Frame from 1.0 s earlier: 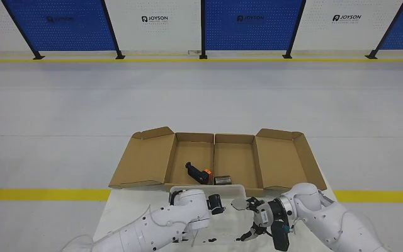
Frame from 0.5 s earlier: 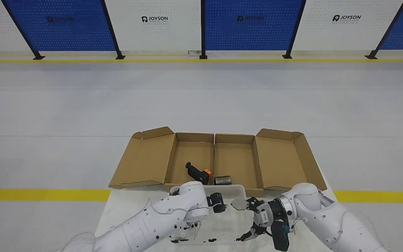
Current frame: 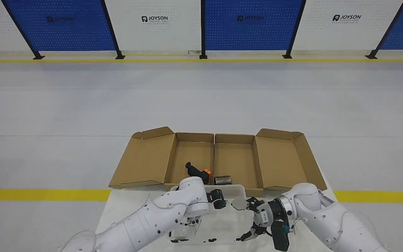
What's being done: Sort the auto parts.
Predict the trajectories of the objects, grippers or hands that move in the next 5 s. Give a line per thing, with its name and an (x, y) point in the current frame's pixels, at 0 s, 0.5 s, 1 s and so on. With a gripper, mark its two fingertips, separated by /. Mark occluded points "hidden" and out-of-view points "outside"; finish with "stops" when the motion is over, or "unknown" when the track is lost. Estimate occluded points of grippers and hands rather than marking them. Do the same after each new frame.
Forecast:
white ring: (195, 222) (195, 222) (195, 222) (195, 222) (195, 221) (197, 219) (199, 210) (210, 192) (217, 174) (225, 170) (229, 170)
left gripper: (185, 232)/(195, 215) (185, 232)/(197, 217) (185, 232)/(198, 221) (183, 231)/(196, 221) (188, 227)/(197, 220) (192, 222)/(198, 217) (194, 213)/(201, 208) (204, 196)/(210, 190) (211, 178)/(218, 171) (214, 172)/(226, 164) (201, 175)/(218, 164)

